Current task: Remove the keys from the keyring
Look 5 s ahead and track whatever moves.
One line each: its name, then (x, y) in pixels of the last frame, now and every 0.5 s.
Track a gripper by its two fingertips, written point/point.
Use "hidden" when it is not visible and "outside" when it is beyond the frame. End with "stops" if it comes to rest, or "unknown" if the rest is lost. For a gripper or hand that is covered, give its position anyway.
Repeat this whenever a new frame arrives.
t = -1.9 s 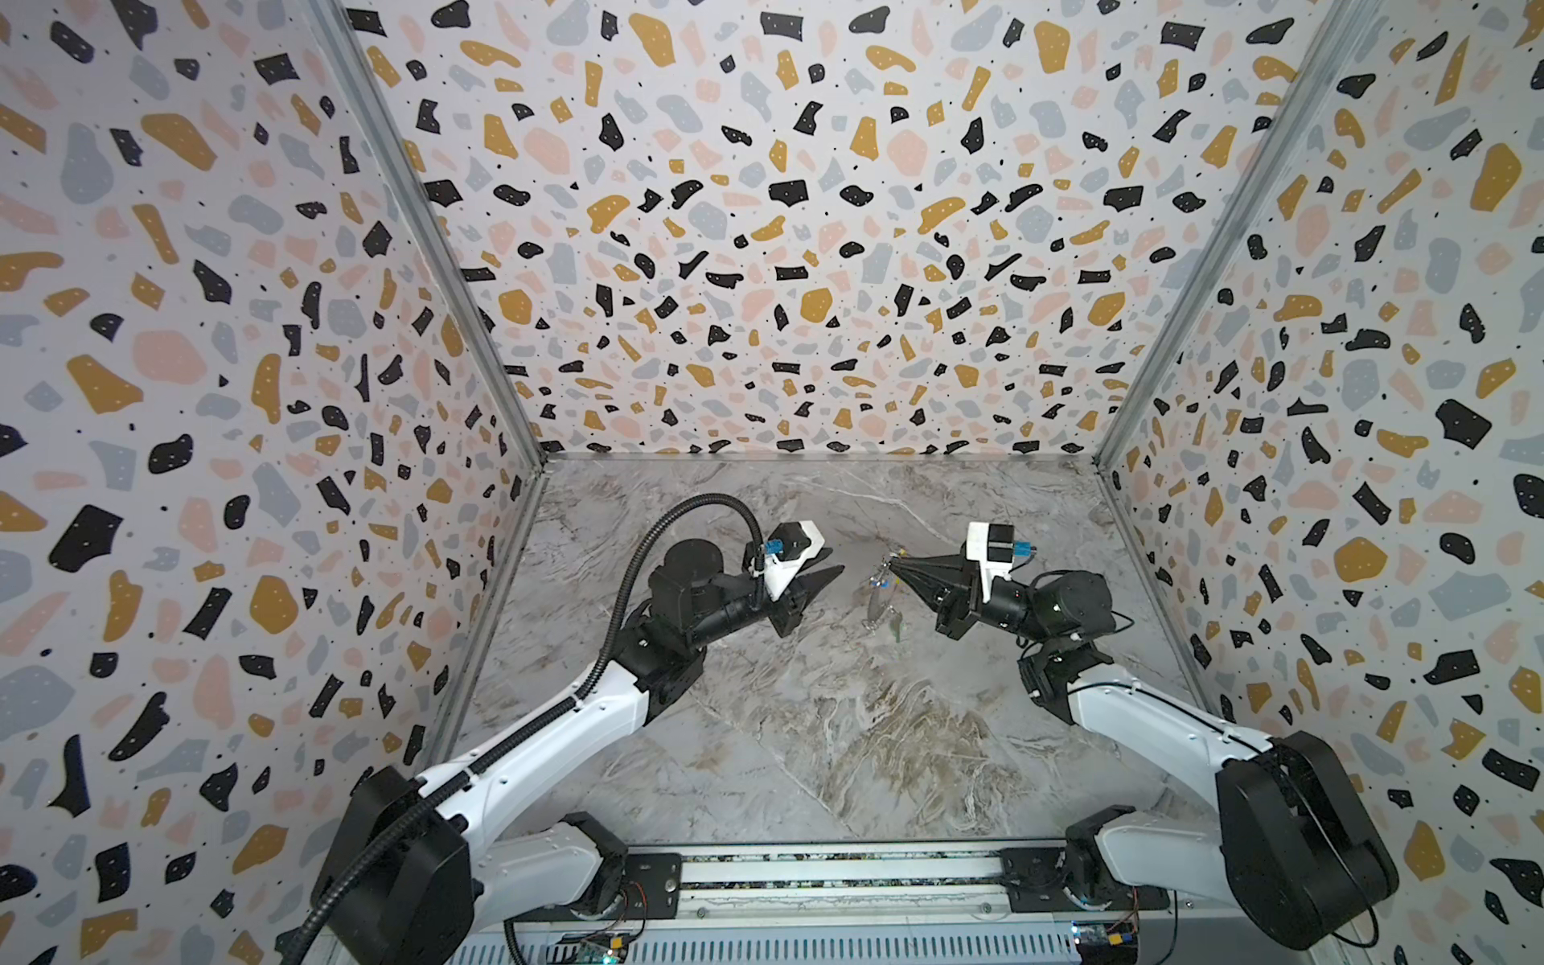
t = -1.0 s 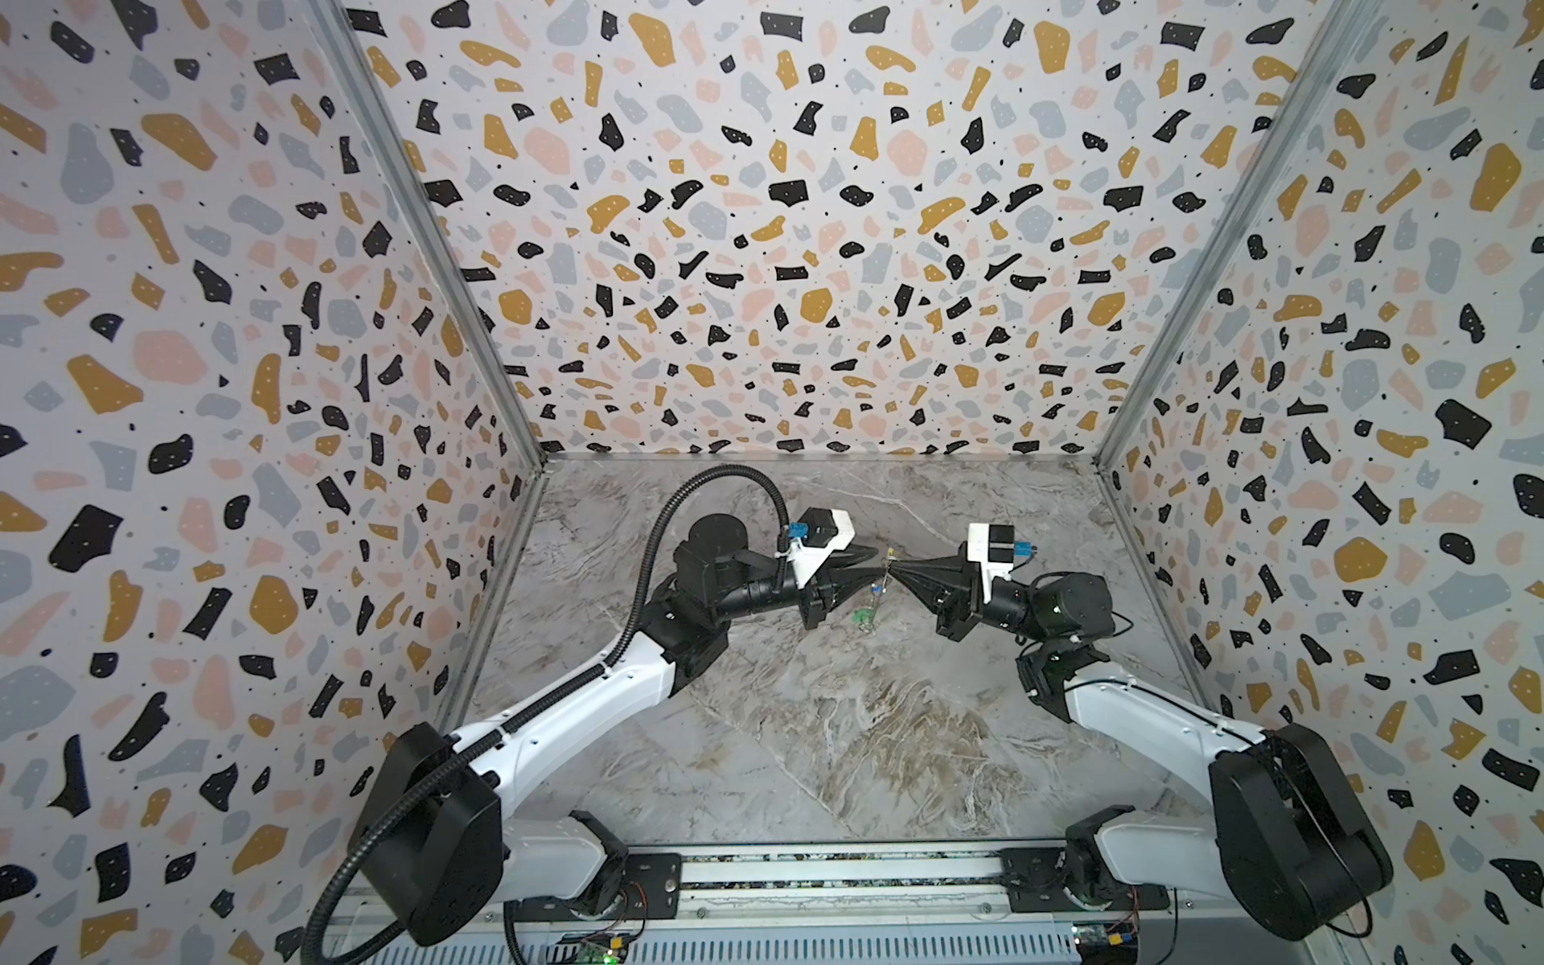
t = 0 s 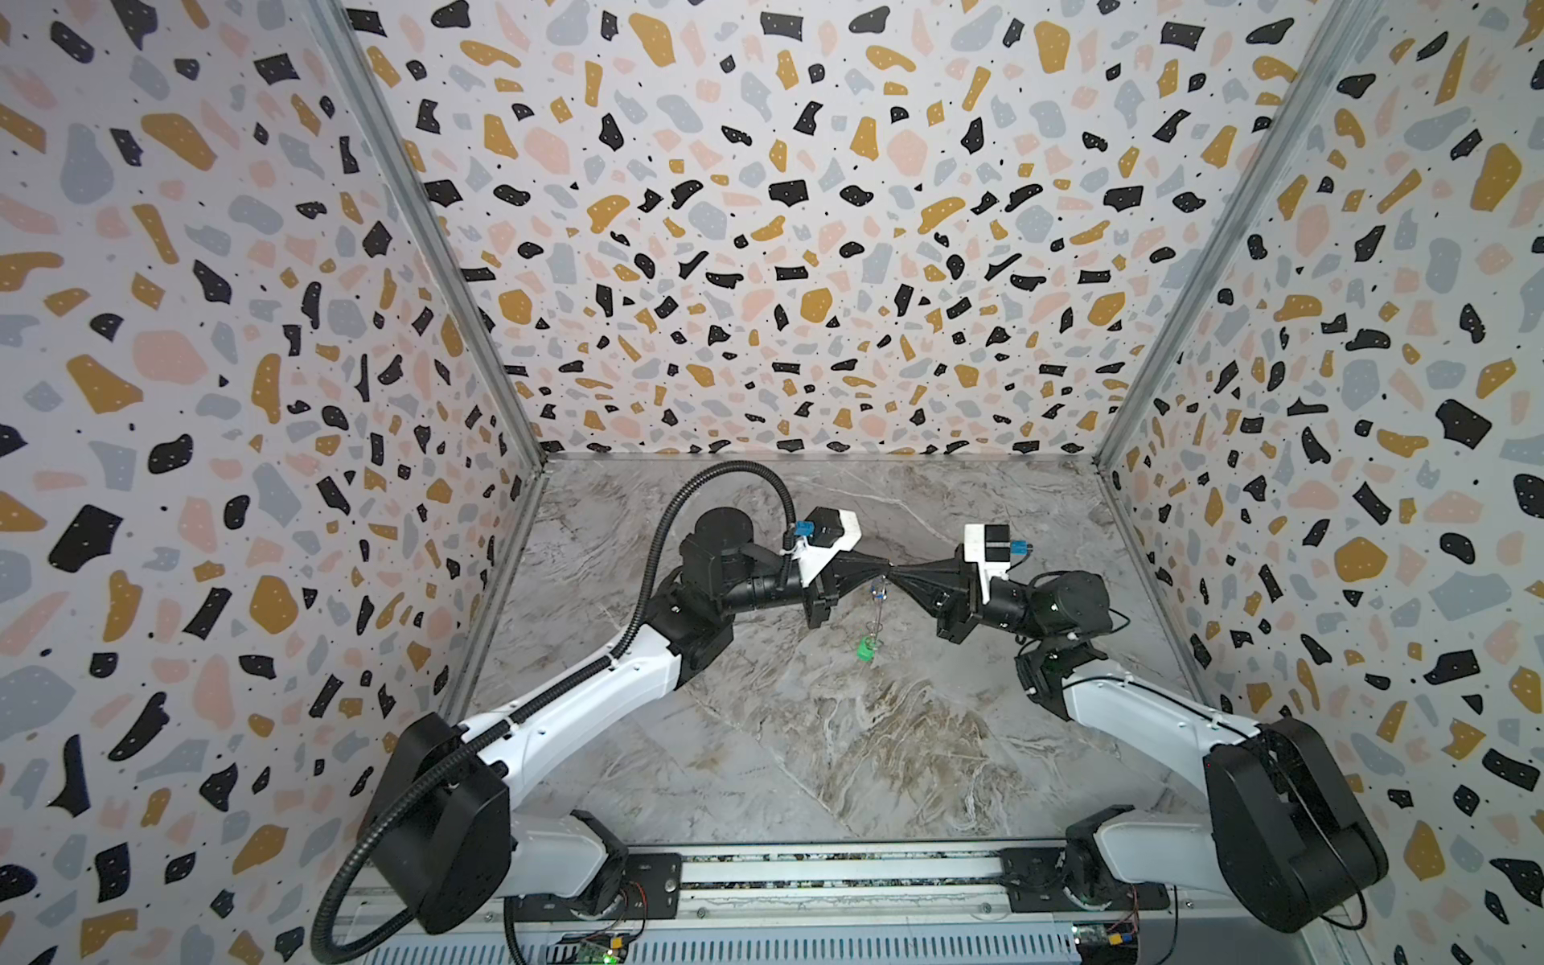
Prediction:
robot's left gripper: (888, 564)/(888, 565) (893, 555)/(893, 555) (886, 575)/(886, 575) (887, 583)/(887, 583) (888, 586)/(888, 586) (872, 547)/(878, 578) (827, 554)/(841, 581) (855, 563)/(871, 592) (873, 577)/(880, 591) (878, 585)/(879, 586) (861, 560)/(861, 561)
robot's right gripper: (887, 573)/(887, 573) (915, 562)/(921, 542) (899, 582)/(902, 570) (892, 591)/(892, 582) (888, 591)/(888, 587) (886, 587)/(886, 586) (886, 578)/(886, 577) (886, 568)/(886, 568) stops

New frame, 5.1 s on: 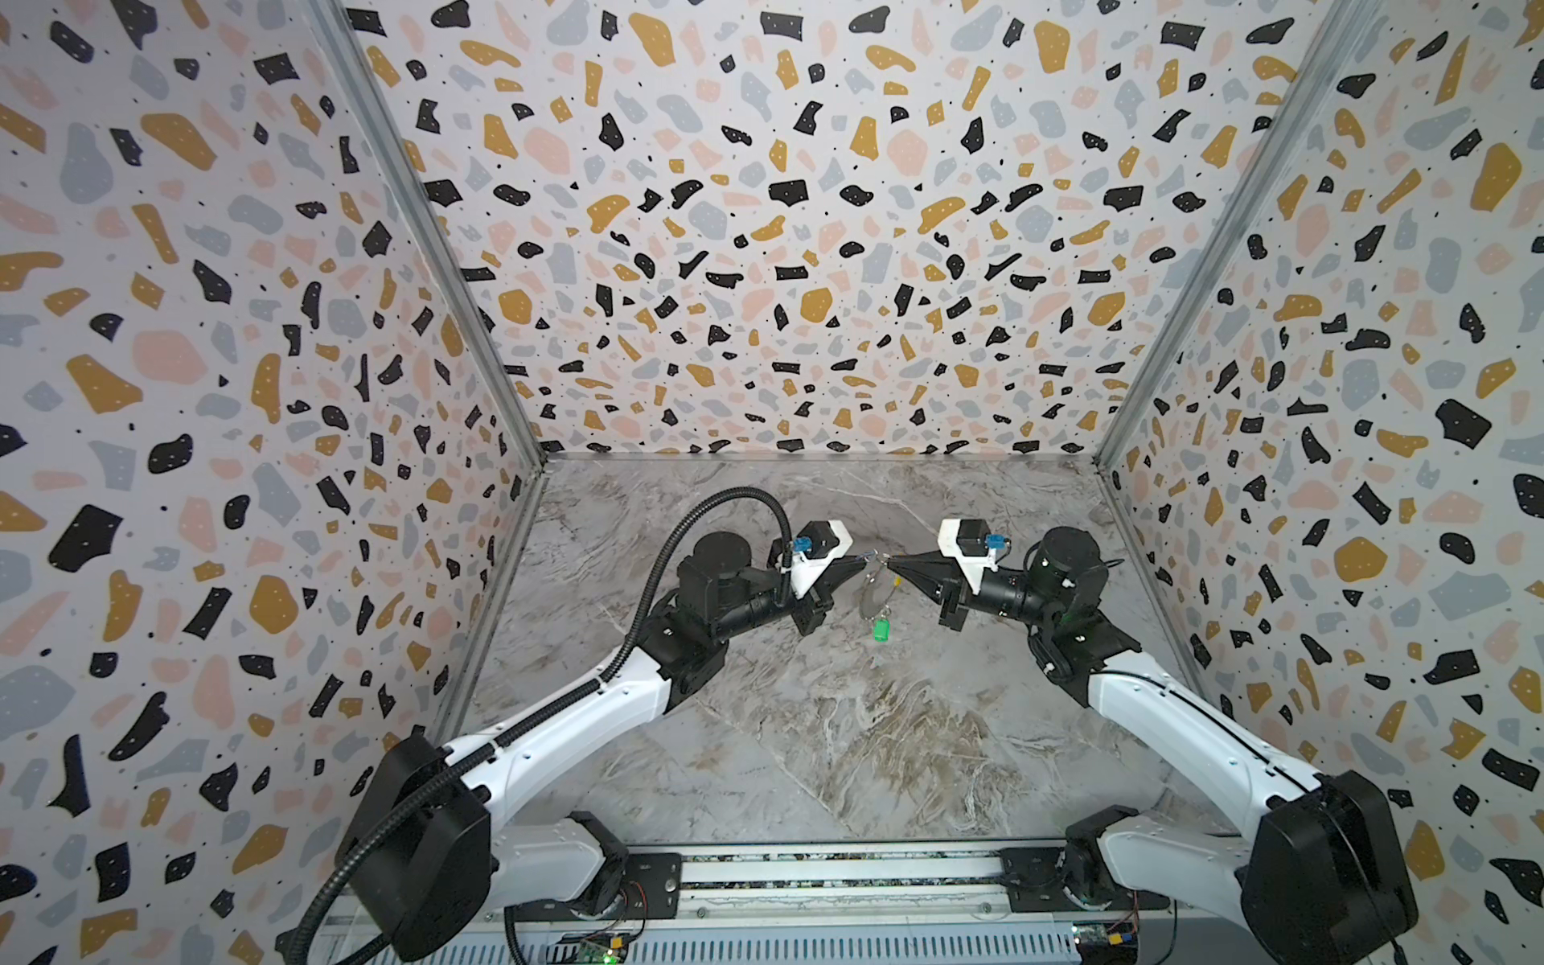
robot's left gripper: (858, 559)/(859, 560) (859, 556)/(860, 557) (874, 559)/(874, 560) (884, 568)/(887, 573) (831, 538)/(845, 563) (835, 535)/(845, 557) (855, 539)/(862, 558) stops

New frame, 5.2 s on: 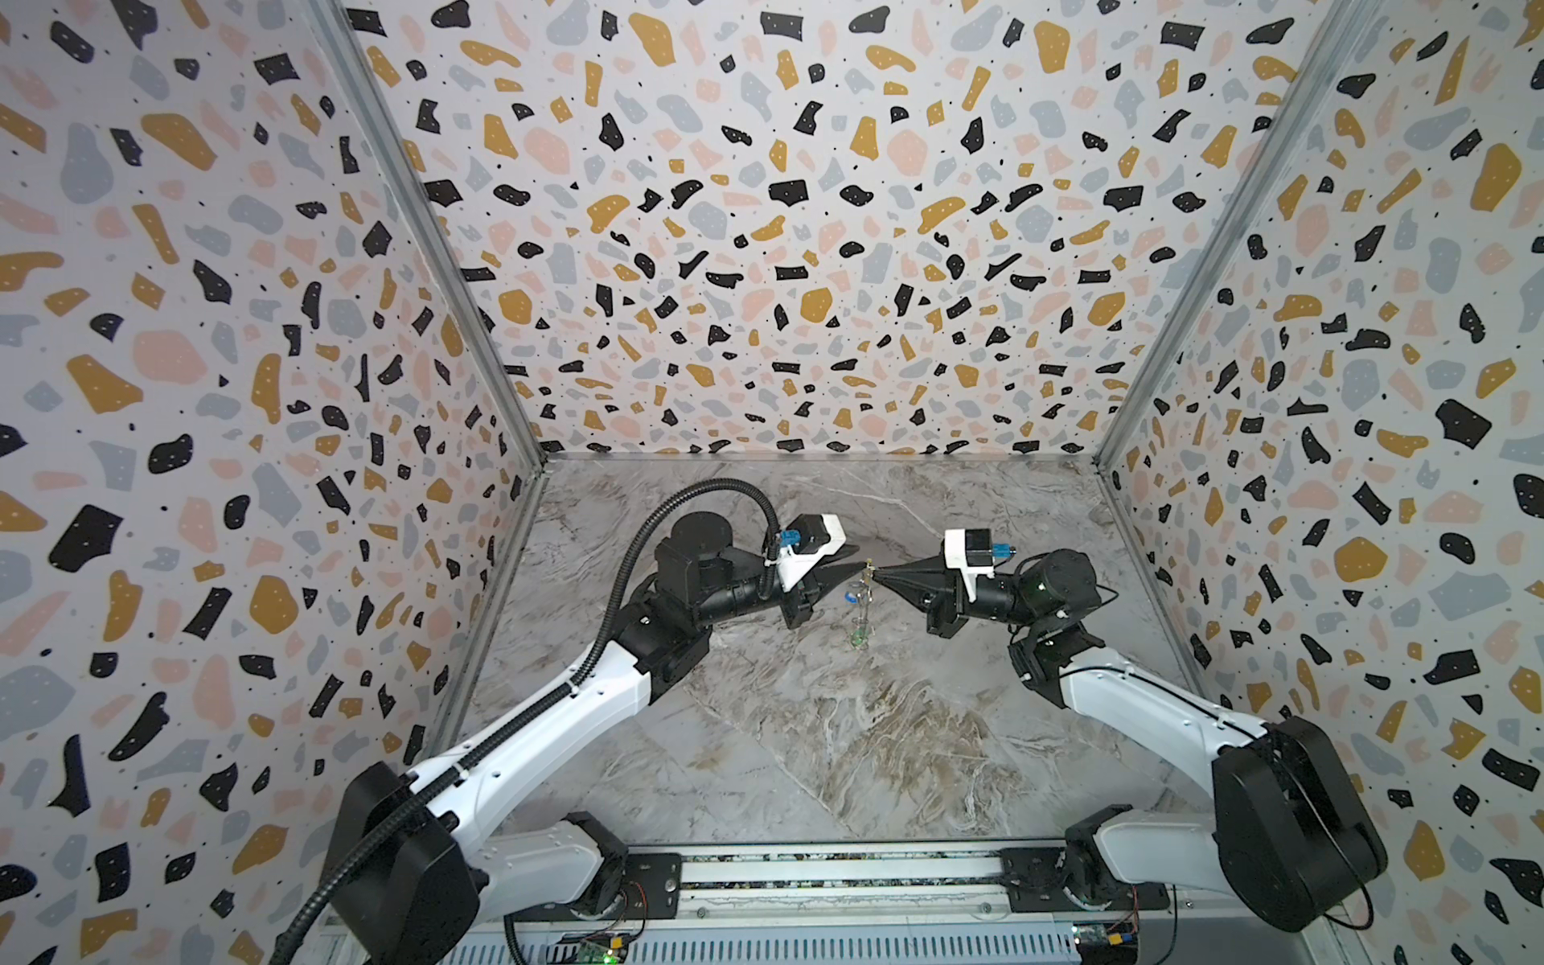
robot's left gripper: (858, 551)/(864, 565) (847, 548)/(855, 566) (859, 561)/(864, 574) (861, 560)/(865, 569) (867, 568)/(867, 569) (869, 554)/(869, 554) (863, 564)/(863, 564) (860, 574)/(860, 574) (860, 574)/(860, 574) (839, 550)/(847, 575) (827, 559)/(840, 584)
robot's right gripper: (874, 574)/(874, 574) (876, 571)/(876, 571) (876, 570)/(876, 570) (875, 572)/(875, 572) (875, 572)/(875, 572) (894, 560)/(900, 540) (882, 567)/(885, 553) (871, 578)/(873, 566) stops

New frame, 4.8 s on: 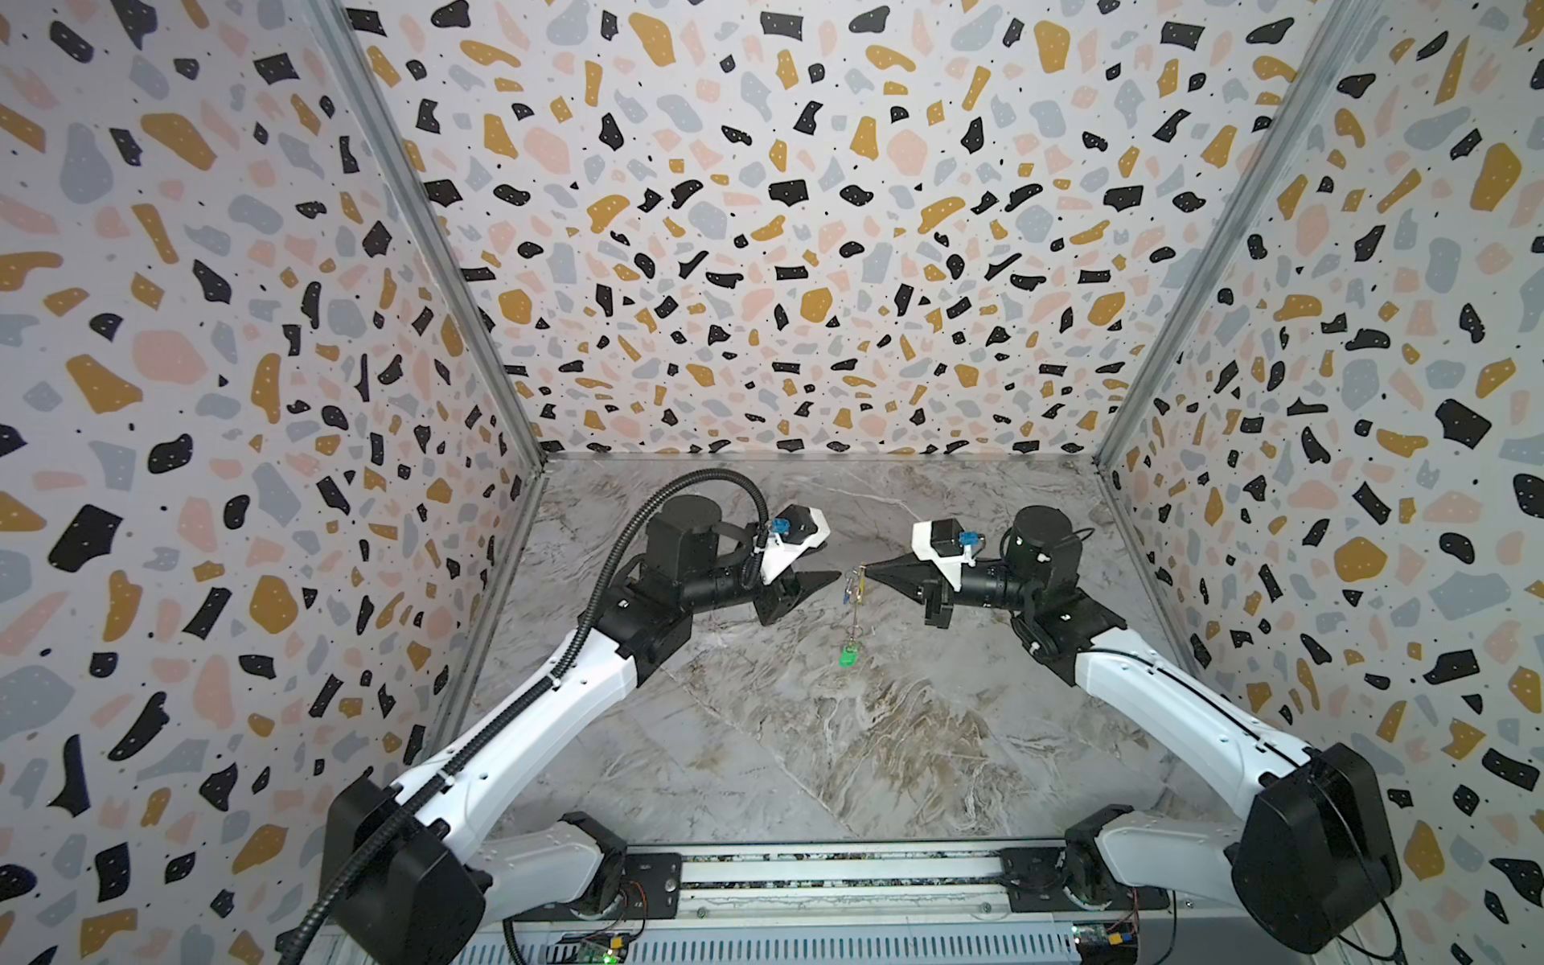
keyring with colored keys: (854, 613) (852, 597) (852, 596) (860, 595) (881, 593) (865, 581) (873, 585) (870, 587) (858, 608) (866, 607) (872, 602)
robot's left gripper: (823, 546)/(836, 573) (833, 566)/(849, 590) (826, 555)/(842, 576) (843, 566)/(853, 580) (855, 575)/(855, 576) (864, 564)/(865, 566) (826, 546)/(841, 565) (846, 533)/(857, 549) (863, 553)/(871, 569) stops

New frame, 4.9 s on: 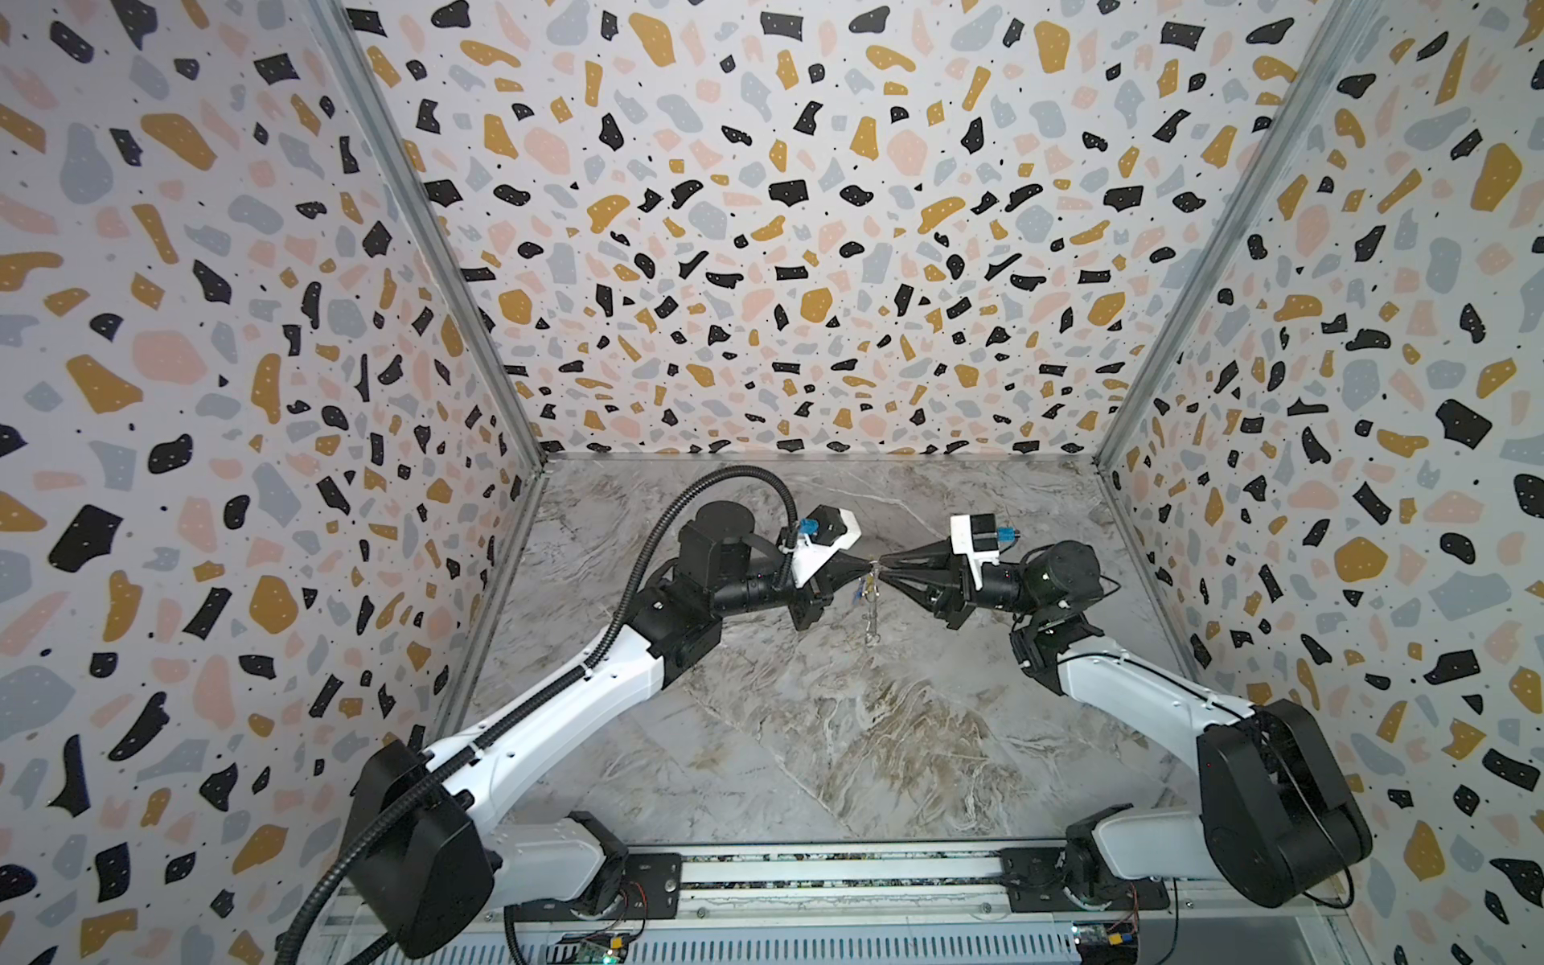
robot's left gripper: (869, 566)/(869, 566) (879, 553)/(879, 553) (878, 571)/(878, 571) (880, 573)/(880, 573) (868, 562)/(877, 589) (846, 567)/(863, 596) (852, 562)/(865, 580) (856, 558)/(866, 570) (871, 571)/(871, 571) (877, 574)/(878, 575) (829, 552)/(836, 564)
robot's right gripper: (881, 573)/(881, 561) (894, 553)/(899, 535) (889, 572)/(891, 557) (889, 578)/(890, 572) (889, 575)/(889, 575) (888, 571)/(888, 571) (886, 567)/(886, 567) stops

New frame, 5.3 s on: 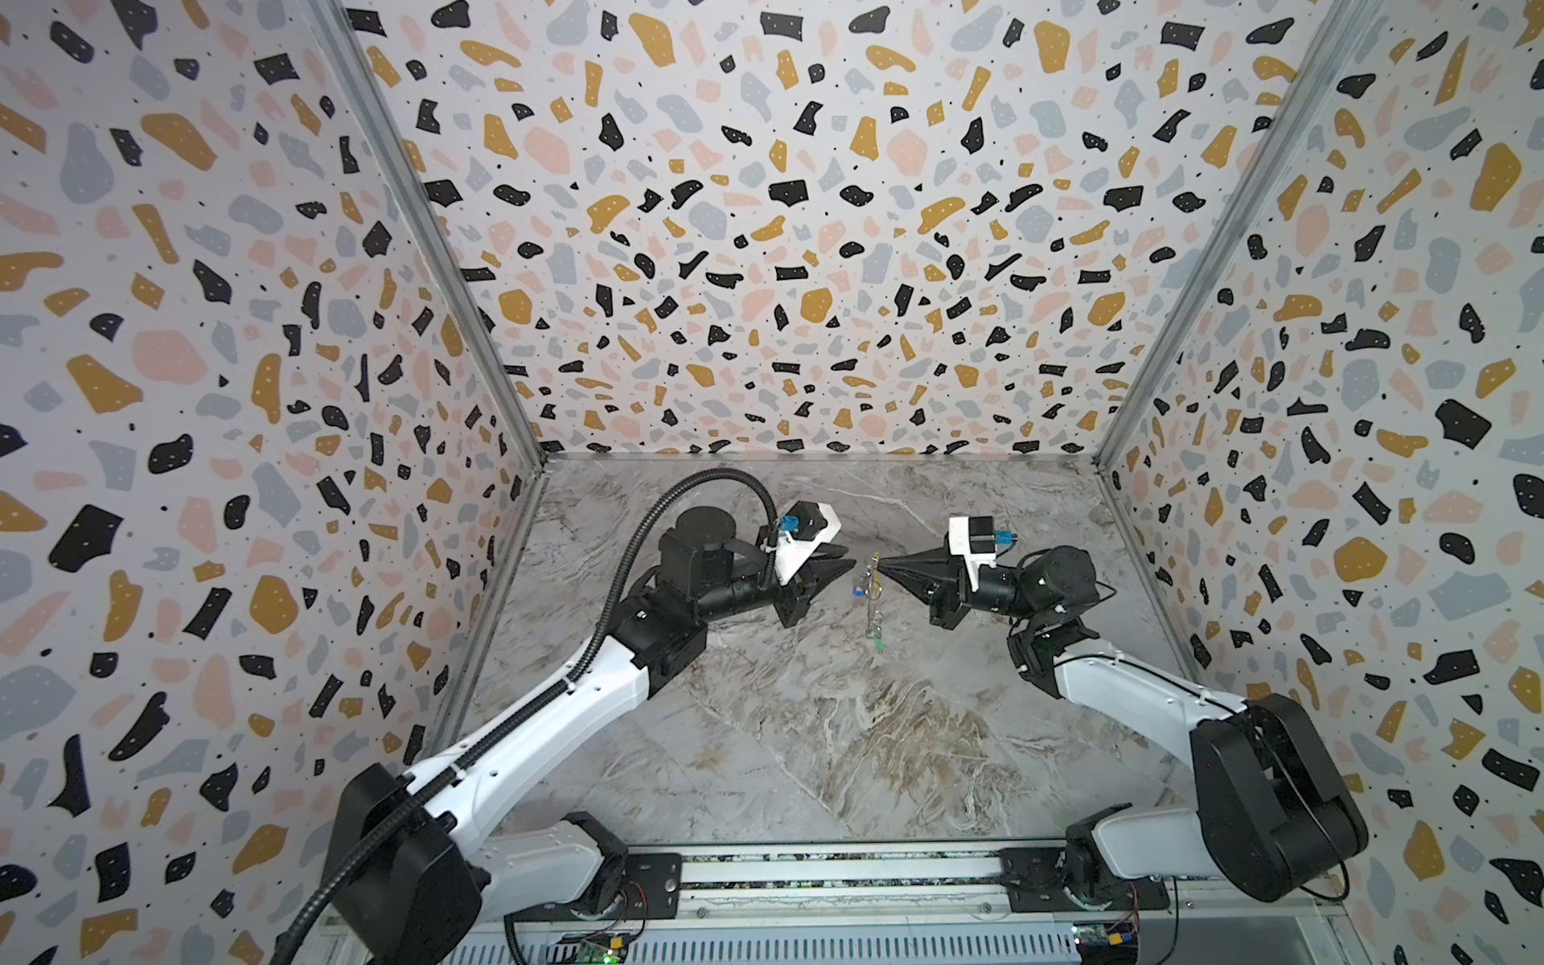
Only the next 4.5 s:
robot's right gripper: (879, 565)/(879, 565) (877, 569)/(877, 569) (878, 566)/(878, 564) (893, 543)/(897, 529) (869, 565)/(871, 554) (867, 563)/(869, 555) (864, 566)/(864, 565) stops

